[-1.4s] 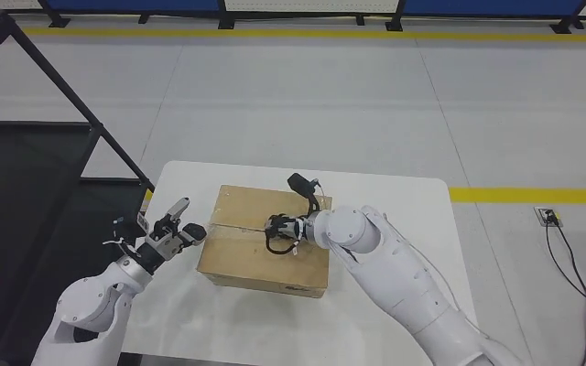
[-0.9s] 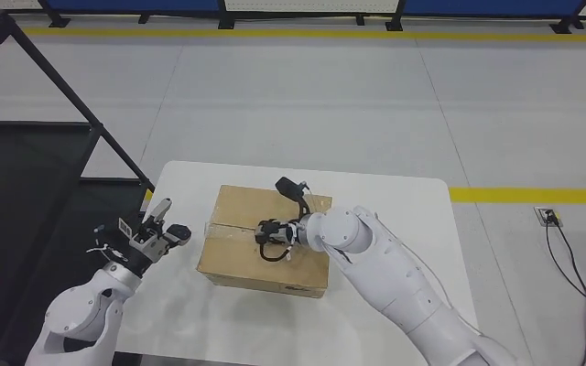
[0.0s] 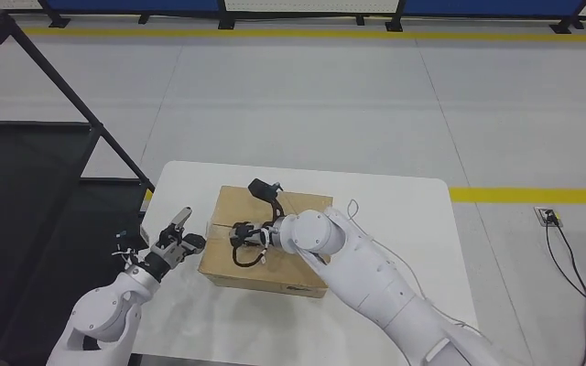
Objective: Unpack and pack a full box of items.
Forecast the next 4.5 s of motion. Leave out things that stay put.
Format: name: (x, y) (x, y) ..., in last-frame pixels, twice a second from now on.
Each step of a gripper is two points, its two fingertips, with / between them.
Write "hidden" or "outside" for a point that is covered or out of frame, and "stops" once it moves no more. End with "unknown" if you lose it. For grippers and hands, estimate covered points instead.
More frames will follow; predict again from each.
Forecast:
robot's left gripper: (200, 239)/(188, 207) (203, 239)/(189, 207) (206, 237)/(193, 205) (179, 230)/(160, 199) (190, 223)/(173, 196) (221, 227)/(221, 199) (206, 229)/(203, 199) (204, 234)/(198, 202) (207, 237)/(201, 205) (173, 228)/(155, 197)
robot's right gripper: (229, 233)/(230, 233) (244, 233)/(244, 233) (281, 235)/(281, 235) (312, 233)/(313, 233) (337, 230)/(337, 230) (340, 232)/(340, 232) (335, 230)/(335, 231) (334, 232)/(334, 232) (333, 234)/(333, 234) (349, 225)/(349, 225)

